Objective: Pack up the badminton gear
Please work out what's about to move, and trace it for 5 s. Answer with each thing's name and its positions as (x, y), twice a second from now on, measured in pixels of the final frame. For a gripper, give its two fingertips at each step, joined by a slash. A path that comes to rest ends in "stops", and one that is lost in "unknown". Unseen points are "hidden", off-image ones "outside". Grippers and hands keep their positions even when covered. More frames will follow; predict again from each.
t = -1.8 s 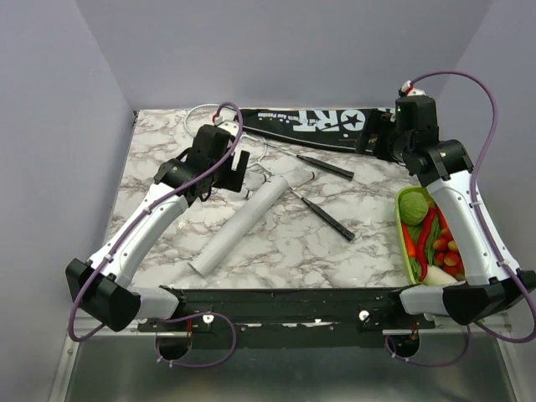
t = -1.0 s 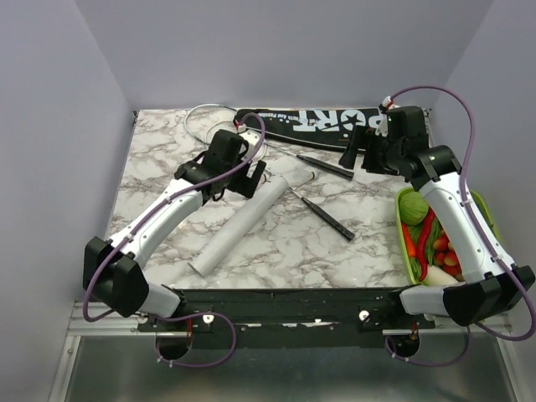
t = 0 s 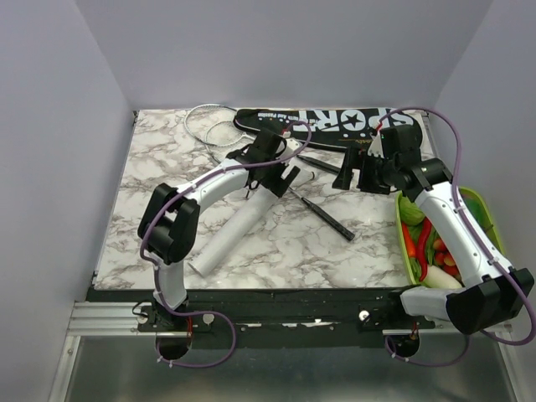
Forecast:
white shuttlecock tube: (239, 226) (238, 229) (238, 231) (237, 234) (238, 255) (239, 261) (239, 262) (239, 262) (237, 263) (234, 261) (229, 257)
clear plastic tube lid: hidden hidden hidden hidden (296, 224) (298, 223) (299, 222) (299, 222) (297, 221) (307, 213) (319, 229)
robot's left gripper: (266, 175)/(285, 190) (266, 184)/(284, 198) (268, 189)/(282, 200) (272, 191)/(286, 204) (277, 219)/(287, 236) (282, 224)/(290, 244) (282, 223)/(291, 243) (283, 222)/(291, 242) (282, 222)/(291, 242) (275, 221)/(284, 241) (265, 214)/(277, 233)
robot's right gripper: (335, 185)/(360, 188) (335, 189)/(360, 193) (335, 192)/(360, 195) (334, 195)/(358, 199) (328, 207)/(340, 206) (309, 219)/(314, 218) (299, 221)/(302, 221) (296, 224)/(297, 223) (297, 224)/(297, 224) (309, 207)/(309, 207) (317, 229)/(317, 229)

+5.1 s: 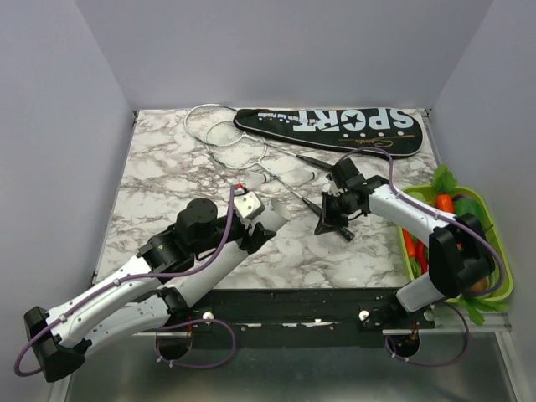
white shuttlecock tube: (228, 256) (225, 255) (222, 254) (220, 253) (219, 253) (222, 253) (230, 255) (242, 249) (245, 245) stops
white shuttlecock: (303, 177) (303, 177) (303, 177) (304, 177) (307, 175) (314, 174) (316, 176) (311, 202) (314, 218) (311, 220) (299, 216)
robot's left gripper: (264, 213)/(276, 232) (260, 211)/(273, 230) (250, 207)/(265, 225) (247, 206)/(263, 225) (246, 206)/(261, 225) (251, 206)/(266, 224) (266, 211)/(278, 230) (285, 212)/(292, 234) (288, 211)/(295, 235) stops
robot's right gripper: (316, 232)/(316, 232) (299, 209)/(317, 212) (300, 175)/(319, 175) (299, 176)/(317, 173) (311, 176)/(311, 175) (323, 176)/(323, 176) (328, 170)/(328, 170) (320, 202)/(320, 202) (329, 218)/(329, 218) (325, 221)/(325, 221) (307, 213)/(307, 213)

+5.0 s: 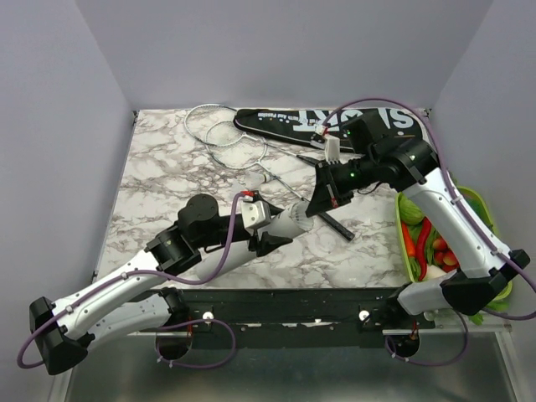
white shuttlecock tube: (248, 245) (247, 245) (244, 245) (223, 240) (203, 241) (196, 241) (196, 240) (197, 240) (198, 240) (217, 241) (240, 243)
white shuttlecock: (256, 179) (256, 179) (256, 179) (256, 179) (256, 179) (256, 179) (256, 180) (256, 181) (259, 180) (296, 165) (308, 182)
robot's left gripper: (287, 214)/(293, 239) (288, 211)/(295, 234) (282, 208)/(291, 231) (249, 197)/(264, 216) (215, 189)/(236, 202) (201, 189)/(223, 199) (200, 189)/(223, 199) (202, 189)/(224, 199) (205, 188)/(227, 198) (241, 191)/(258, 208) (280, 204)/(291, 225)
robot's right gripper: (307, 213)/(307, 213) (294, 223)/(294, 223) (290, 217)/(302, 213) (305, 164)/(323, 163) (266, 170)/(282, 170) (247, 174)/(263, 169) (247, 180)/(263, 173) (256, 179)/(262, 175) (270, 174)/(270, 174) (307, 163)/(307, 163) (313, 181)/(313, 181)

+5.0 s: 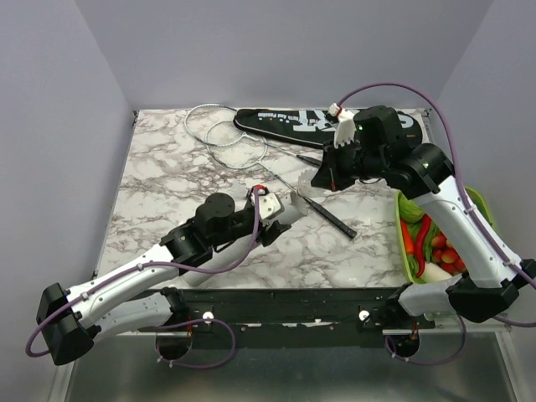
white shuttlecock tube: (240, 243) (252, 244) (258, 243) (262, 242) (260, 242) (254, 242) (230, 239) (208, 237) (193, 235) stops
white shuttlecock: (308, 183) (314, 199) (313, 206) (302, 205) hidden hidden hidden hidden hidden hidden hidden
robot's left gripper: (281, 204)/(292, 225) (292, 207)/(301, 229) (289, 207)/(298, 230) (288, 207)/(297, 230) (289, 206)/(298, 228) (282, 202)/(293, 224) (251, 195)/(267, 213) (206, 185)/(229, 196) (195, 187)/(219, 195) stops
robot's right gripper: (313, 182)/(313, 182) (320, 202)/(320, 202) (320, 205)/(320, 205) (306, 205)/(306, 205) (294, 214)/(294, 214) (290, 206)/(299, 200) (292, 172)/(310, 167) (256, 185)/(273, 182) (233, 185)/(249, 183) (223, 184)/(239, 181) (234, 185)/(234, 185)

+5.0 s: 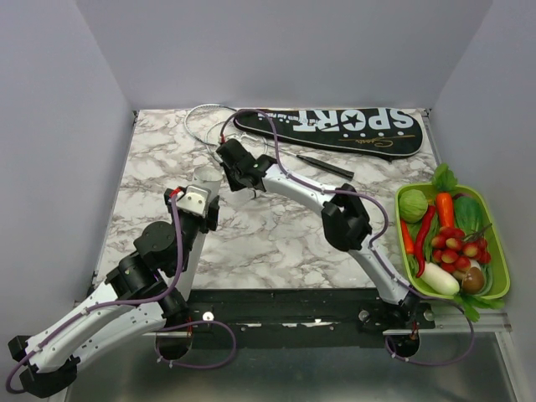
white shuttlecock tube: (192, 235) (193, 235) (192, 236) (189, 236) (188, 236) (188, 236) (188, 236) (188, 236) (205, 240) (234, 245) (255, 254)
white shuttlecock: (244, 195) (249, 198) hidden hidden hidden hidden hidden hidden hidden (330, 200) (334, 211)
robot's left gripper: (194, 187)/(218, 196) (196, 187)/(219, 195) (195, 187)/(219, 195) (188, 187)/(213, 194) (186, 188)/(211, 194) (185, 188)/(209, 194) (185, 188)/(210, 194) (185, 188)/(209, 194) (216, 188)/(237, 200) (270, 205)/(282, 225) (290, 217)/(297, 240)
robot's right gripper: (234, 185)/(234, 185) (242, 186)/(245, 184) (245, 187)/(257, 180) (232, 193)/(243, 185) (235, 211)/(245, 202) (241, 204)/(251, 195) (247, 201)/(253, 196) (263, 200)/(263, 200) (300, 175)/(300, 175) (338, 186)/(338, 186) (346, 205)/(346, 205)

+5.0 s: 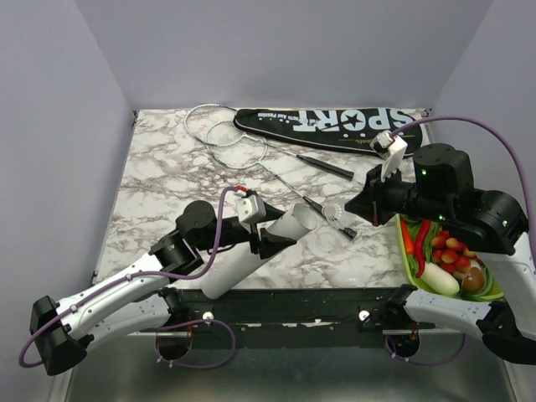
white shuttlecock tube: (255, 254) (254, 255) (252, 255) (250, 254) (243, 253) (236, 254) (229, 253) (227, 252) stops
white shuttlecock: (334, 211) (321, 213) (298, 215) hidden hidden hidden hidden hidden hidden hidden hidden
robot's left gripper: (290, 217)/(297, 240) (286, 219)/(292, 243) (282, 219)/(289, 243) (277, 211)/(286, 234) (276, 215)/(286, 237) (269, 214)/(281, 235) (257, 208)/(272, 226) stops
robot's right gripper: (346, 205)/(346, 205) (328, 209)/(328, 209) (301, 209)/(301, 209) (280, 219)/(280, 219) (283, 224)/(286, 221) (305, 207)/(320, 198) (328, 257)/(346, 249) (326, 258)/(346, 255) (314, 248)/(332, 247) (312, 241)/(322, 240) (316, 239)/(316, 239)

